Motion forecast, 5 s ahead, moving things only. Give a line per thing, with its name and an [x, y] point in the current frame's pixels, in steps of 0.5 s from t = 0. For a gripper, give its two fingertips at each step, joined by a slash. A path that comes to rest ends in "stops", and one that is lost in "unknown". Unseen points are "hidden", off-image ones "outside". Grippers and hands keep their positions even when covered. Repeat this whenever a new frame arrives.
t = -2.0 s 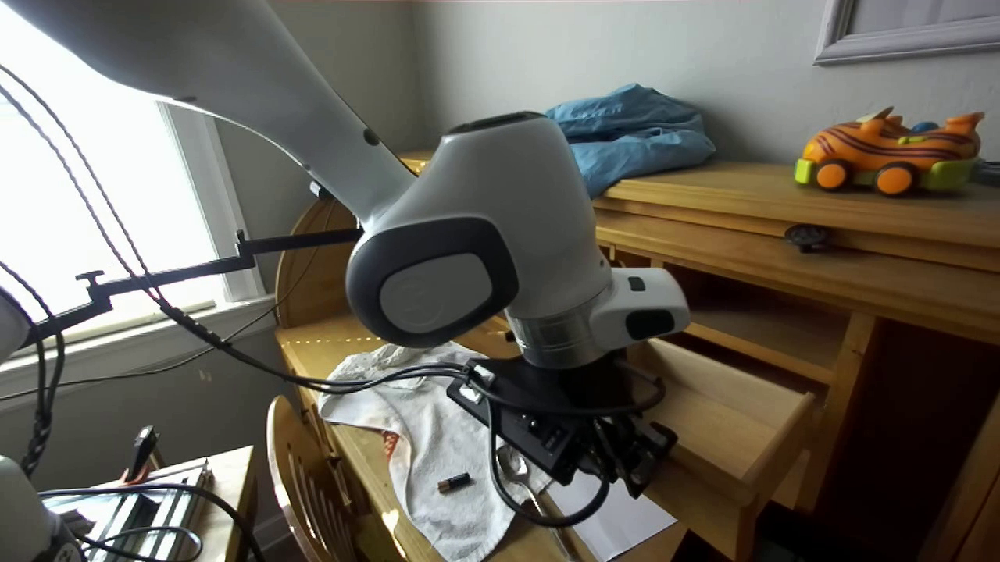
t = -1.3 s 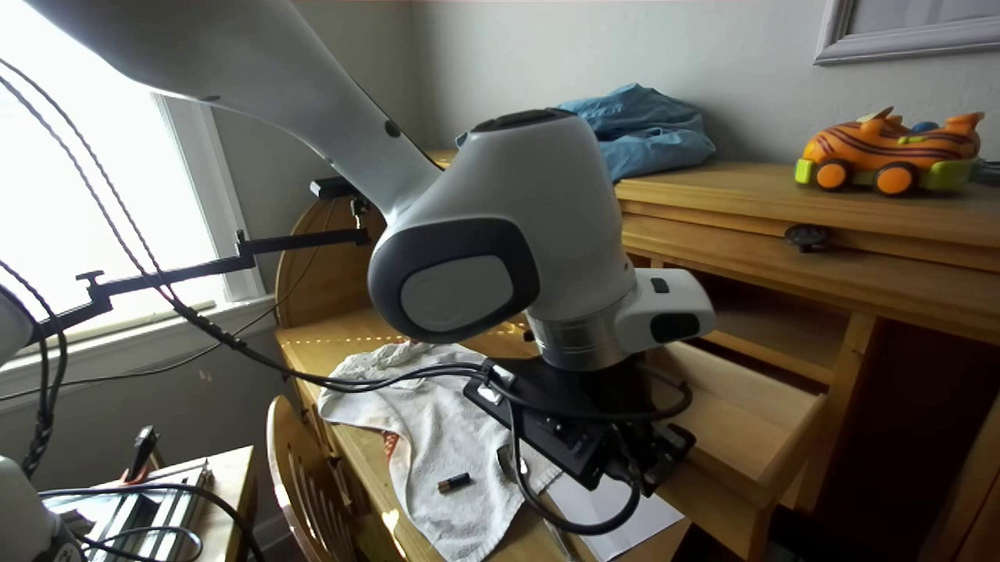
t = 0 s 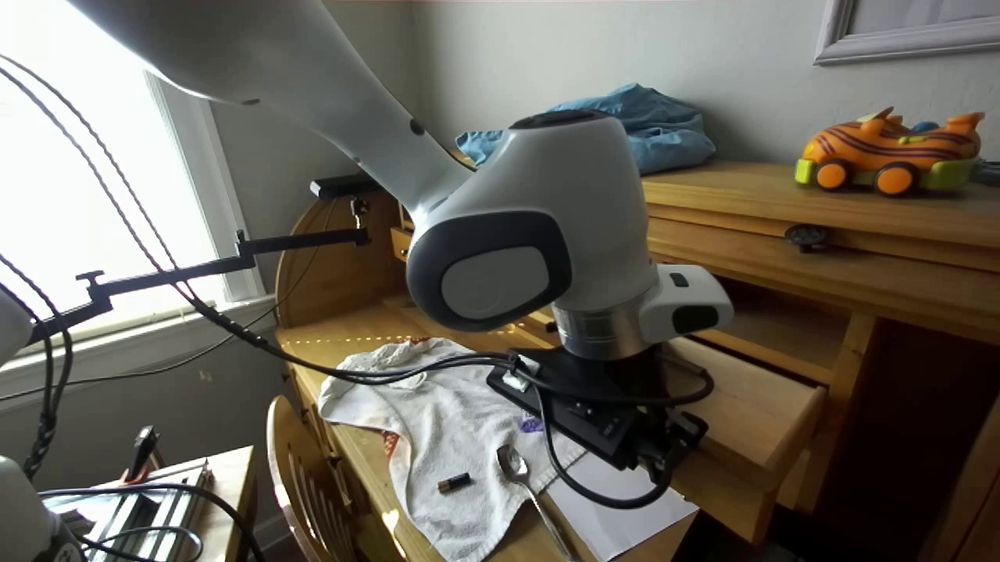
small wooden drawer: [706, 421] [708, 420] [709, 419] [712, 415] [714, 412] [717, 410] [719, 408] [720, 406] stops
gripper: [657, 477]/[637, 466] [661, 475]/[641, 464] [661, 474]/[641, 463] [668, 472]/[648, 461] [672, 472]/[652, 462] [677, 466]/[657, 456] [682, 463]/[661, 453] [684, 460]/[663, 451] stops

